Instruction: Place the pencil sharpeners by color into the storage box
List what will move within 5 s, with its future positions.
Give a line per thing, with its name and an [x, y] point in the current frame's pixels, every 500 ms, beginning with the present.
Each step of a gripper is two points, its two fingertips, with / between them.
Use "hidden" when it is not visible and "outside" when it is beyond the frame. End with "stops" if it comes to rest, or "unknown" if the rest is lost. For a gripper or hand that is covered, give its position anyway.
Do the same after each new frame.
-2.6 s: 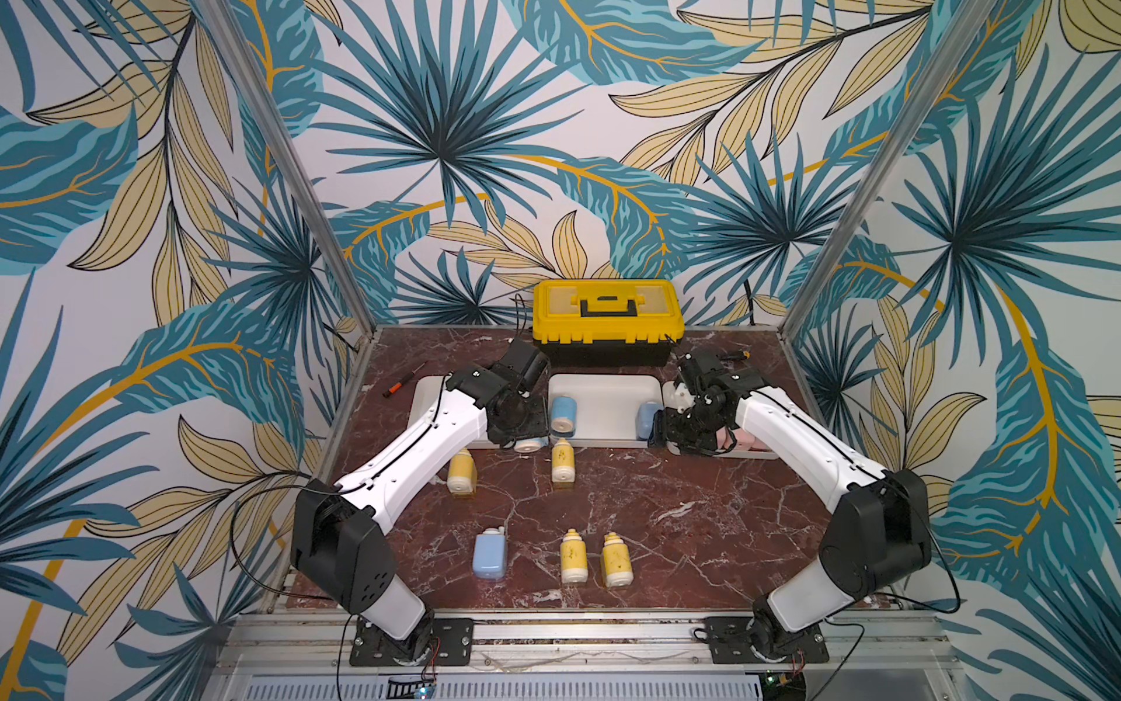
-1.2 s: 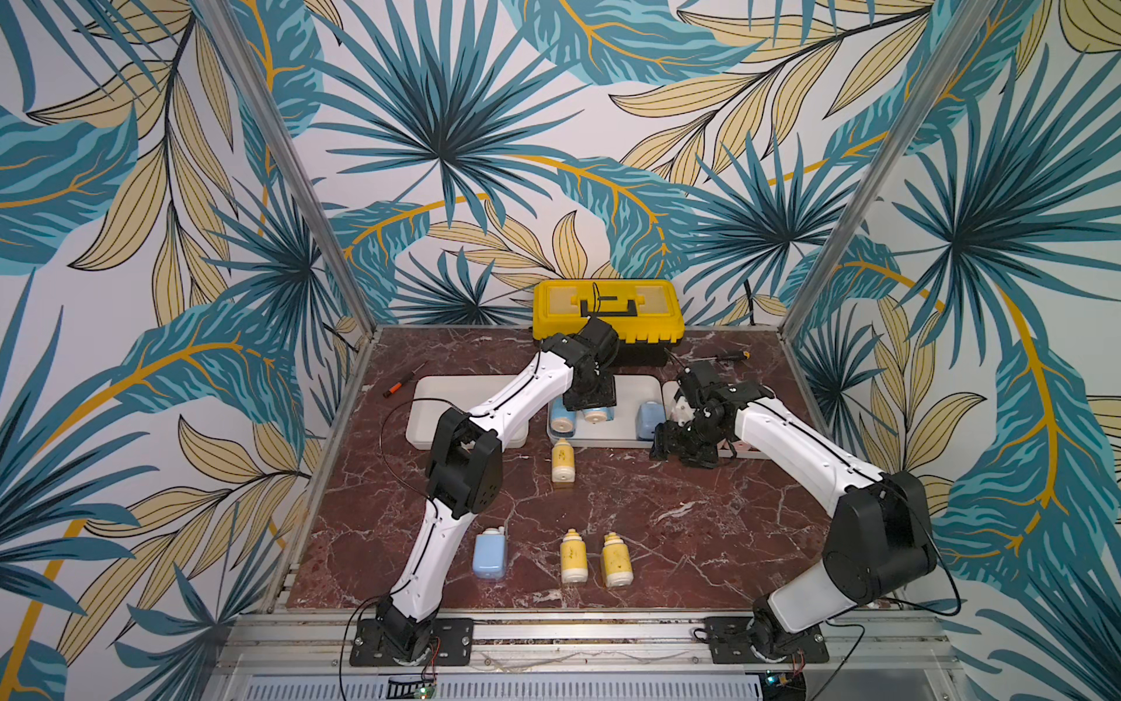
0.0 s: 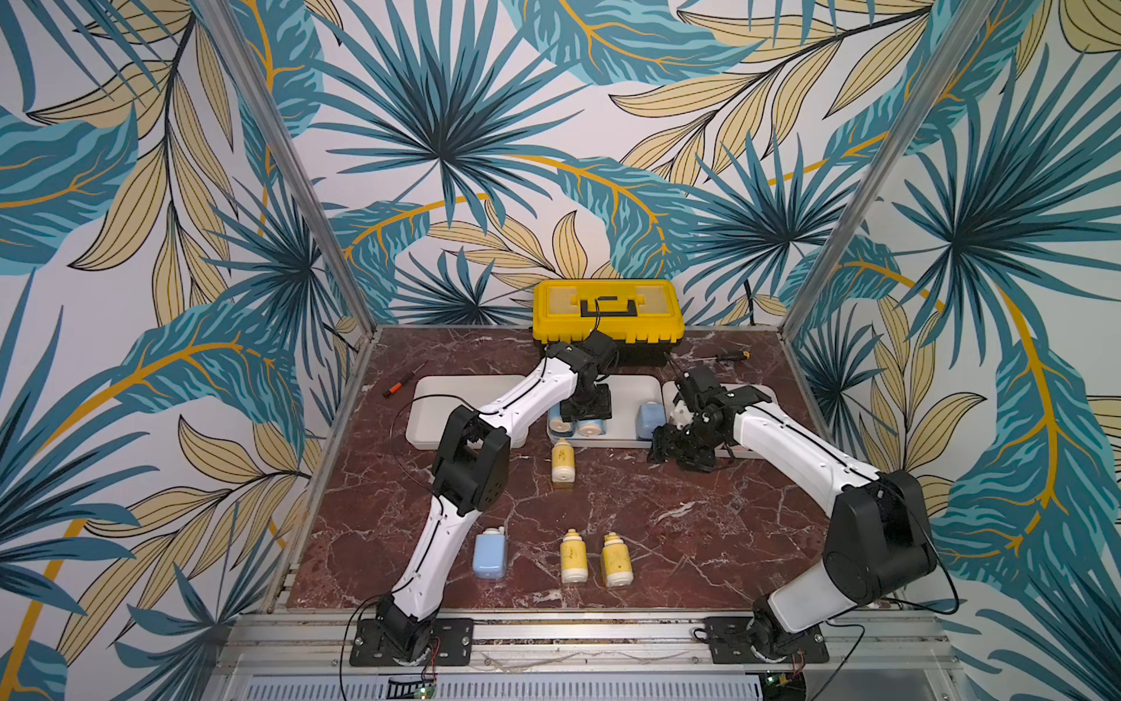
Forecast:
left gripper: [575, 419]/[606, 417] [575, 422]/[606, 421] [576, 420]/[607, 419] [575, 422]/[609, 420] [573, 422]/[613, 421] [574, 418]/[616, 416] [573, 407]/[617, 404] [530, 429]/[577, 424] [490, 469]/[540, 464] [471, 526]/[524, 520] [462, 554]/[517, 549]

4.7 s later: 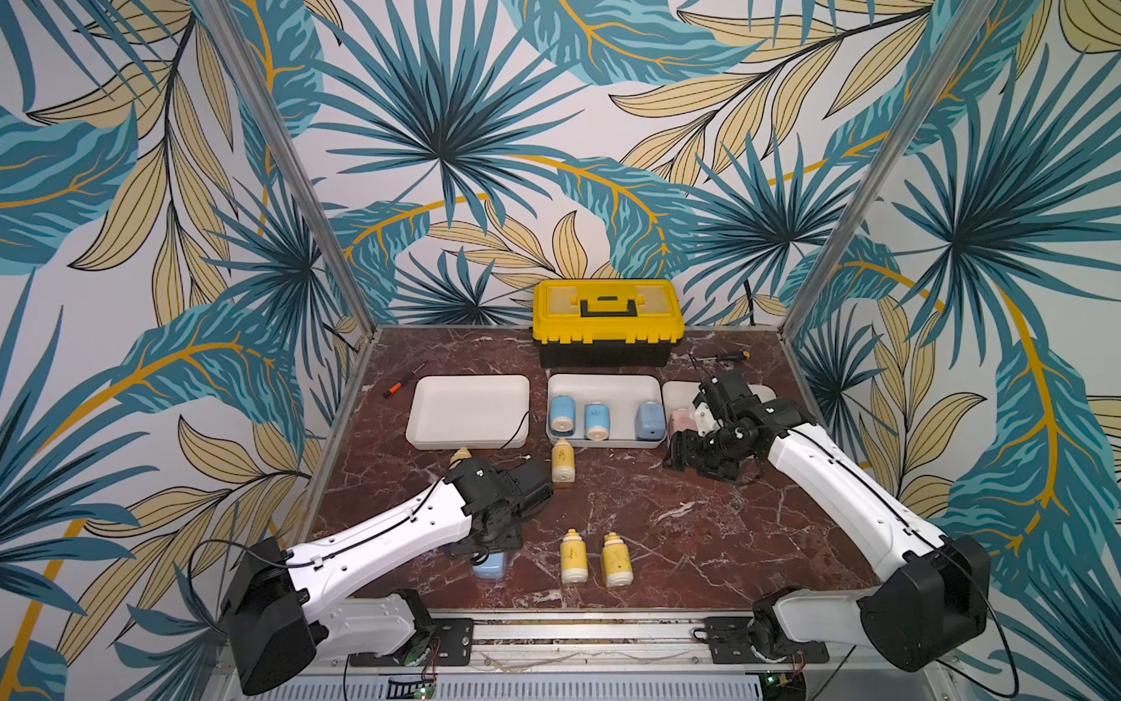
boxy blue pencil sharpener: [490, 554] [490, 554] [490, 554] [493, 554] [495, 552] [504, 542] [521, 510] [533, 456] [597, 407] [622, 409] [620, 416]
left gripper: [462, 552]/[517, 547] [462, 557]/[517, 550] [462, 561]/[517, 554] [470, 559]/[515, 554] [474, 557]/[516, 552] [483, 545]/[525, 542] [500, 512]/[541, 510] [512, 462]/[552, 459] [578, 412]/[615, 410] [604, 409]/[637, 409] [604, 417]/[636, 417]

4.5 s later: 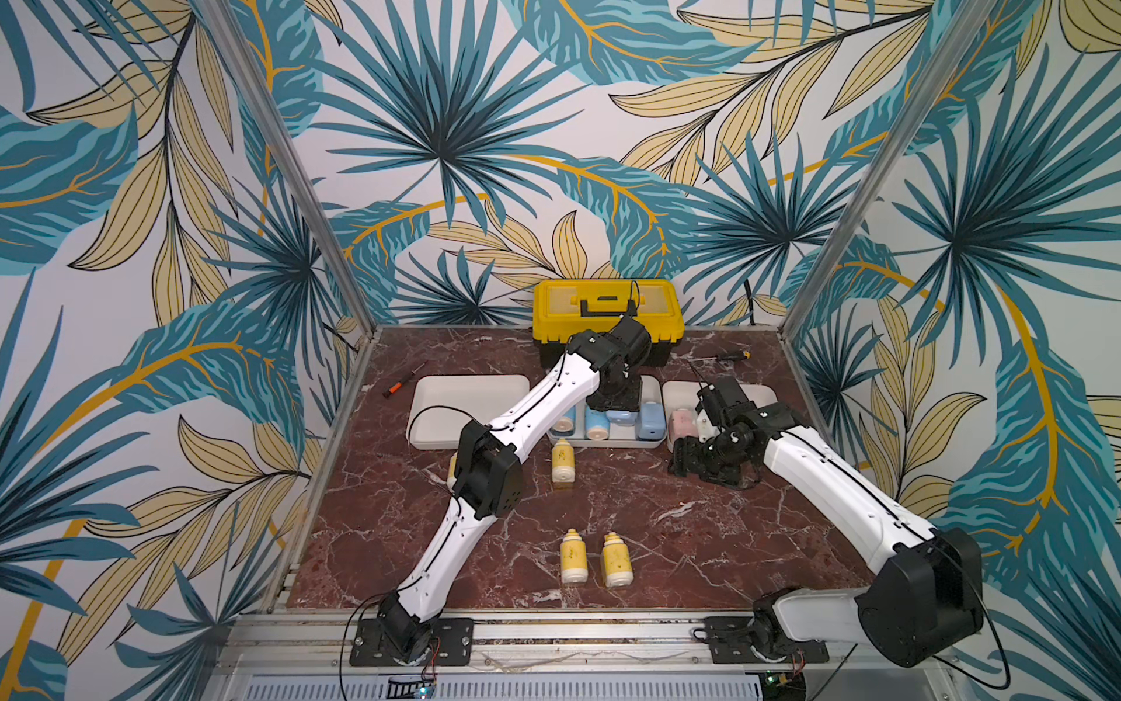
left gripper: [604, 408]/[638, 408] [604, 417]/[636, 417] [606, 423]/[637, 423] [606, 424]/[638, 424] [604, 424]/[643, 424] [606, 421]/[646, 421] [595, 396]/[638, 394] [577, 400]/[619, 399] [559, 404]/[601, 404] [541, 408]/[583, 408] [543, 408]/[580, 408]

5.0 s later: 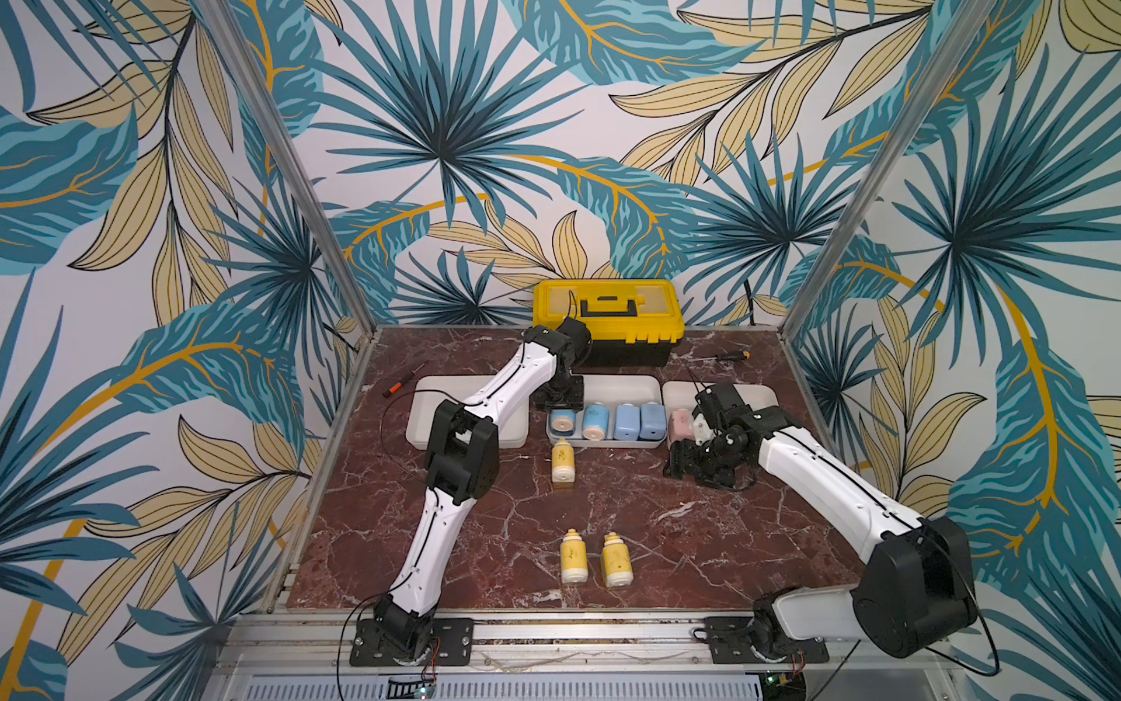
left gripper: [543, 408]/[580, 408] [545, 408]/[580, 408] [546, 414]/[580, 414] [546, 415]/[585, 415] [543, 407]/[585, 407] [534, 390]/[579, 389] [490, 423]/[537, 423] [458, 467]/[509, 464] [441, 475]/[489, 468] [440, 470]/[484, 463] [443, 471]/[481, 465]

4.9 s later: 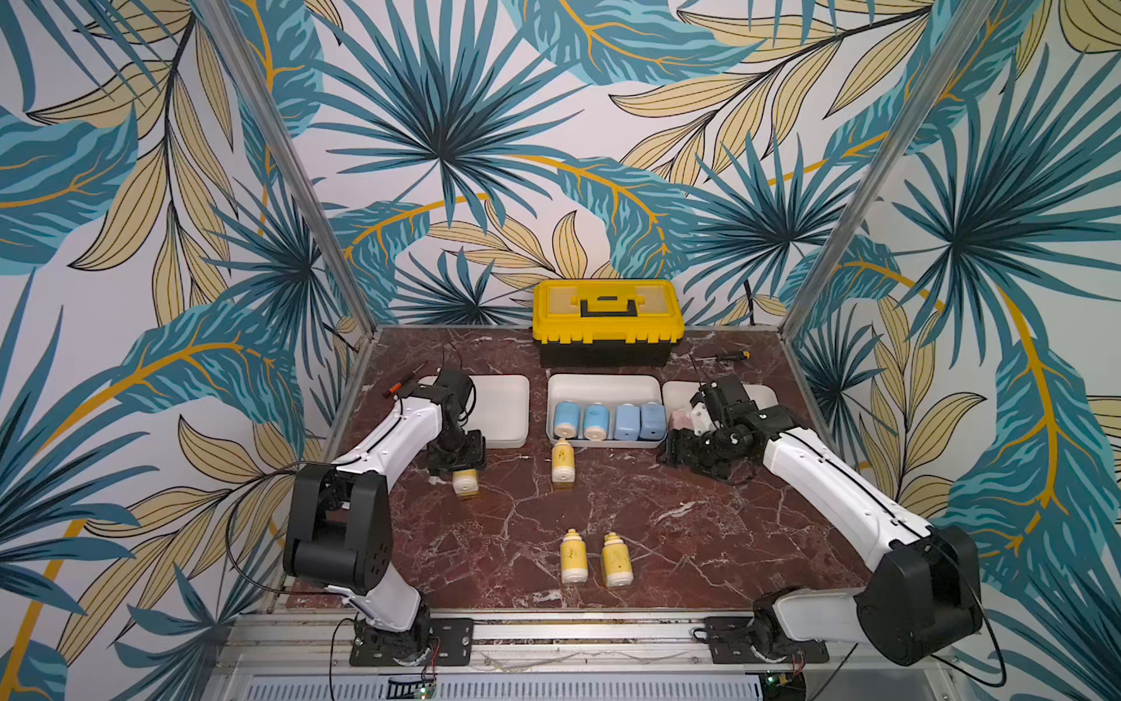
yellow pencil sharpener: [464, 473] [463, 473] [462, 473] [467, 470] [475, 450] [486, 435] [498, 422] [505, 418] stops
left gripper: [443, 471]/[482, 464] [445, 471]/[479, 466] [445, 471]/[478, 466] [448, 469]/[481, 463] [453, 451]/[487, 446] [465, 435]/[499, 431] [478, 421]/[512, 417] [486, 417]/[519, 413] [489, 419]/[522, 416] [490, 424]/[527, 419] [488, 415]/[528, 411]

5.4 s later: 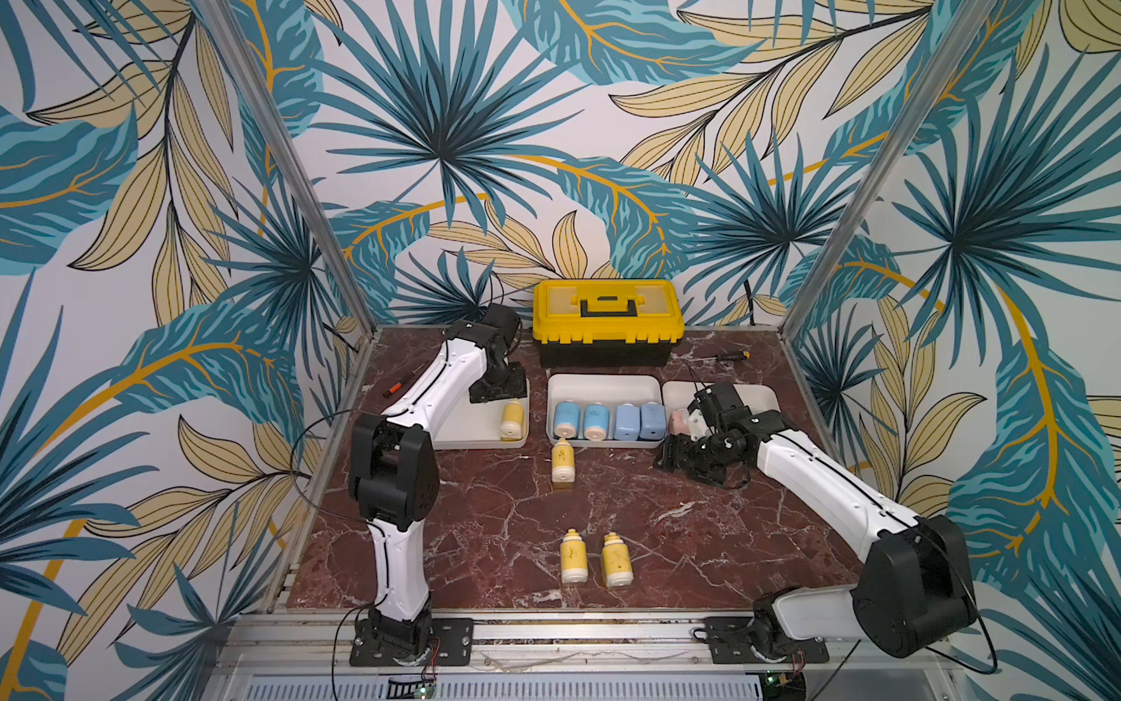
yellow pencil sharpener: [562, 461] [562, 461] [562, 461] [562, 461] [562, 461] [562, 461] [552, 457] [534, 447] [497, 415] [481, 403] [479, 405]
left gripper: [480, 401]/[526, 396] [489, 417]/[536, 412] [523, 444]/[571, 444] [544, 461]/[591, 464] [546, 461]/[583, 463] [546, 461]/[580, 463] [534, 458]/[568, 458] [514, 450]/[549, 447] [476, 422]/[513, 415] [460, 406]/[496, 400] [458, 406]/[493, 402]

